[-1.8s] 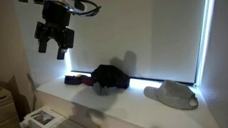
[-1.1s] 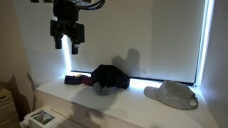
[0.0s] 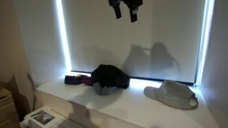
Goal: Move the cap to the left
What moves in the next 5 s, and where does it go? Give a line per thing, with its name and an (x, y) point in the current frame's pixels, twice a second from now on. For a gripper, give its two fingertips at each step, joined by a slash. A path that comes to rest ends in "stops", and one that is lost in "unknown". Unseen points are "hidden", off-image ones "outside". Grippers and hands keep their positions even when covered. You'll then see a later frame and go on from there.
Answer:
black two-finger gripper: (119, 18)/(134, 22) (136, 37)/(148, 45) (142, 70)/(152, 81) (152, 67)/(164, 77) (162, 66)/(176, 74) (162, 78)/(174, 87) (162, 89)/(174, 99) (160, 94)/(176, 102) (161, 91)/(178, 99) (165, 85)/(181, 92) (168, 80)/(184, 85)

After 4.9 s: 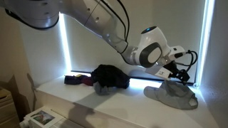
gray baseball cap: (172, 95) (170, 94) (167, 93) (165, 92) stops
black two-finger gripper: (169, 80)/(185, 85) (164, 81)/(180, 84) (159, 82)/(175, 84) (155, 82)/(171, 83) (155, 82)/(172, 82) (157, 78)/(173, 79) (152, 78)/(167, 78) (148, 79)/(163, 80) (146, 82)/(161, 82) (147, 84)/(158, 84) (152, 84)/(156, 85)

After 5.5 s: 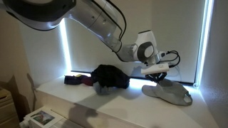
gray baseball cap: (167, 93) (164, 69) (156, 53) (140, 47) (126, 44) (118, 45) (110, 47) (108, 46) (108, 45) (103, 60) (101, 67)
black two-finger gripper: (157, 83)/(159, 83) (155, 59)/(157, 59) (148, 43)/(149, 43) (132, 39)/(133, 38) (118, 36)/(120, 35) (110, 38)/(112, 37) (103, 40)/(104, 39) (101, 39)/(102, 38) (102, 39)/(103, 37) (98, 46)/(99, 44) (94, 53)/(95, 48)

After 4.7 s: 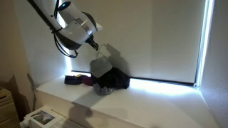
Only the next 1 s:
black two-finger gripper: (97, 50)/(98, 47) (92, 54)/(93, 49) (88, 58)/(89, 51)

